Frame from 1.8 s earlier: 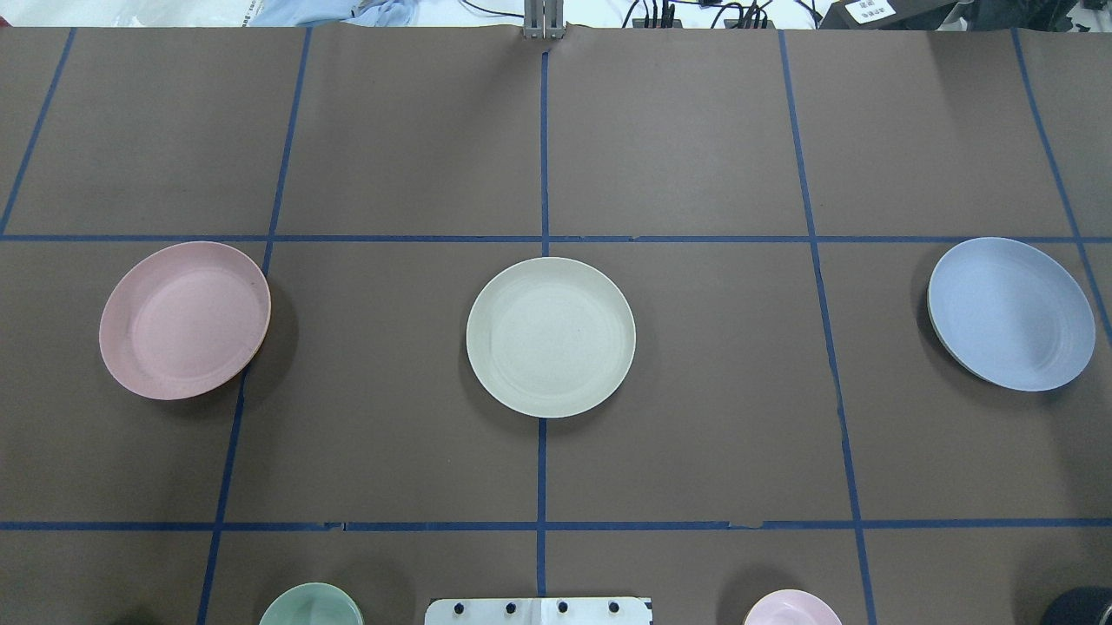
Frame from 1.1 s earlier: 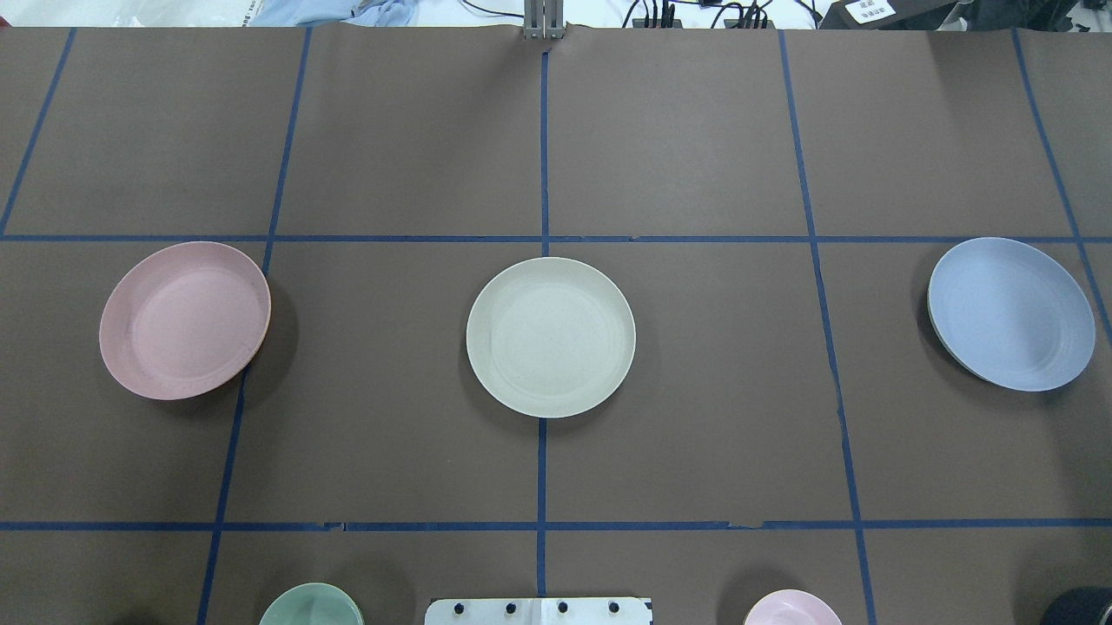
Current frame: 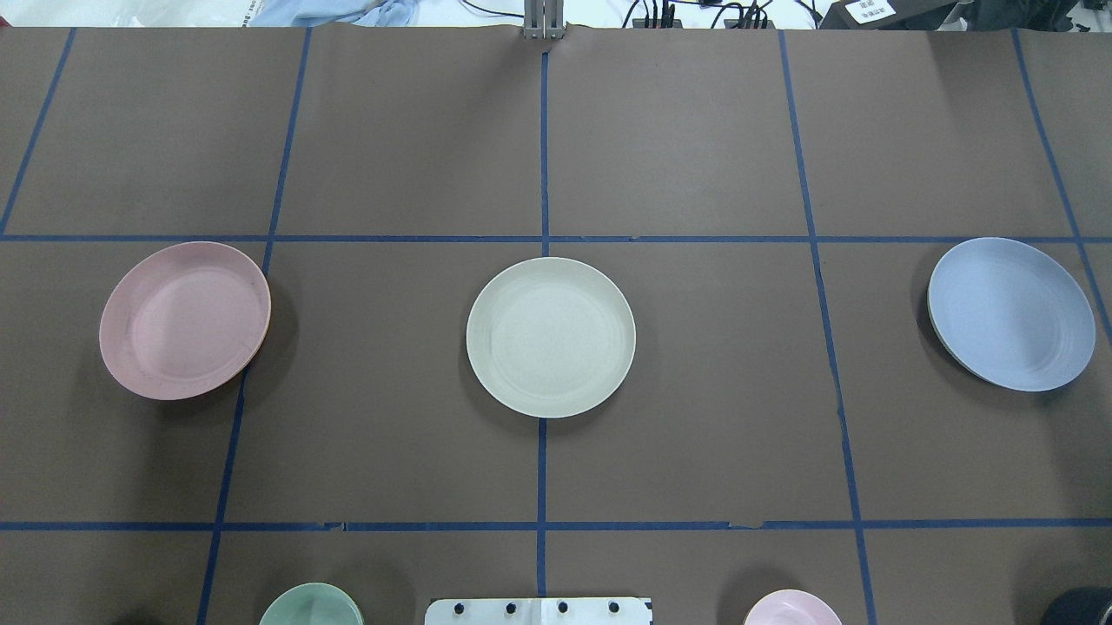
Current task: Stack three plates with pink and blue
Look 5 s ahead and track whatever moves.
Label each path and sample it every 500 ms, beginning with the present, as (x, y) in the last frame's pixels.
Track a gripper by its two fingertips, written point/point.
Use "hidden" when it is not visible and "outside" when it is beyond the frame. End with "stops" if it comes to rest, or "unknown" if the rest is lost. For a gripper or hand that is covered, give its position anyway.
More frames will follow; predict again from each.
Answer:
pink plate: (184, 319) (184, 319) (184, 319) (184, 319) (190, 304) (196, 287) (207, 269) (327, 241) (423, 226) (457, 232) (464, 233)
robot's left gripper: outside (17, 317)/(71, 313) (64, 322)/(112, 318) (93, 329)/(131, 327) (110, 338)/(118, 338) (111, 334)/(115, 334) (126, 280)/(129, 279) (275, 246)/(278, 244) (355, 265)/(358, 263) (380, 267)/(383, 265) (383, 267)/(386, 265)
robot's right gripper: outside outside outside outside outside outside outside (1096, 259)/outside (1087, 279)/outside (1061, 315)/outside (1057, 323)/(1079, 318)

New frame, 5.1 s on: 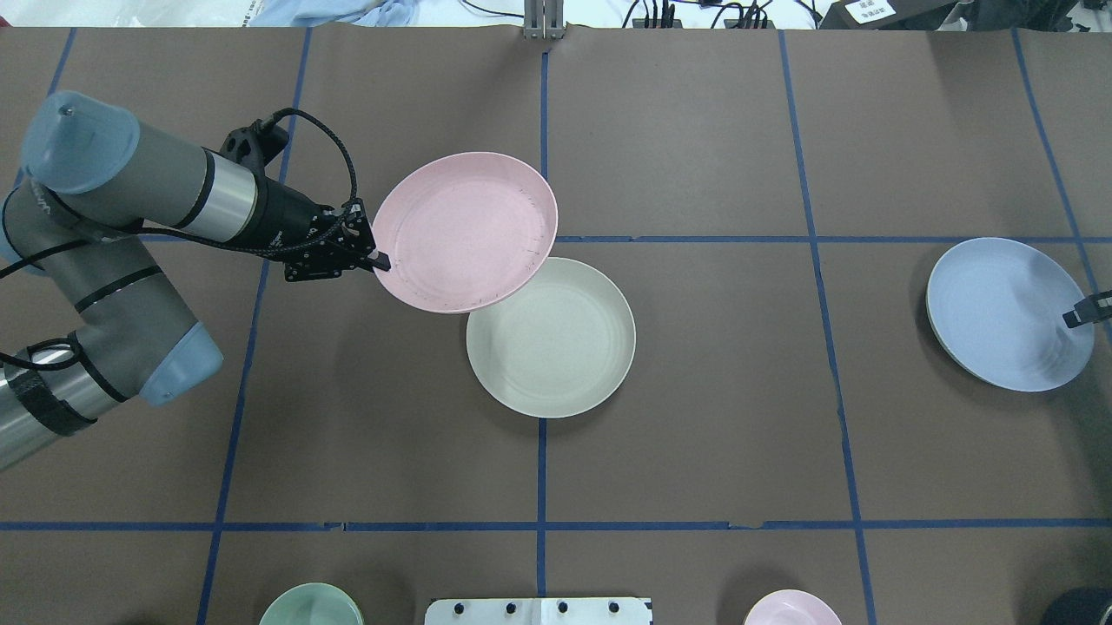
pink plate: (464, 233) (479, 257) (515, 316) (532, 334) (541, 334) (551, 335) (554, 335) (554, 335) (554, 335) (554, 335) hidden
blue plate: (1009, 314) (1011, 317) (1010, 291) (1005, 276) (1000, 267) (994, 257) (895, 255) (737, 258) (604, 282) (555, 323) (553, 333)
robot's left gripper: (383, 268)/(386, 266) (395, 285)/(398, 283) (434, 345)/(437, 343) (459, 371)/(462, 370) (474, 360)/(477, 358) (451, 350)/(484, 334) (405, 318)/(463, 299) (334, 278)/(395, 264) (302, 263)/(364, 252) (300, 264)/(362, 253) (288, 262)/(350, 252)
robot's right gripper: (1059, 322)/(1072, 320) (1069, 310)/(1072, 309) (1074, 286)/(1076, 287) (1067, 271)/(1069, 272) (1065, 269)/(1067, 269) (1058, 255)/(1060, 256) (956, 232)/(958, 233) (754, 260)/(757, 261) (645, 316)/(648, 317) (626, 329)/(633, 331) (626, 292)/(673, 304)

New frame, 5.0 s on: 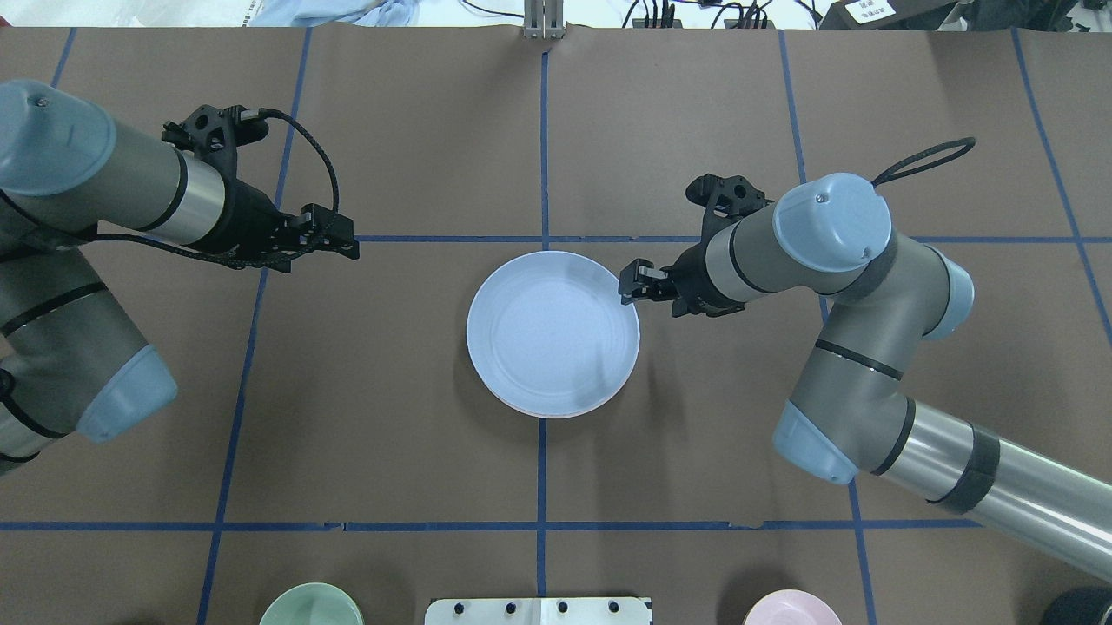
robot's left gripper: (291, 263)/(353, 252) (185, 235)/(249, 236) outside/(34, 235) outside outside outside outside outside outside outside outside
robot's right gripper: (623, 297)/(667, 308) (714, 247)/(776, 252) (885, 241)/(949, 231) (1044, 259)/(1106, 247) outside outside outside outside stops

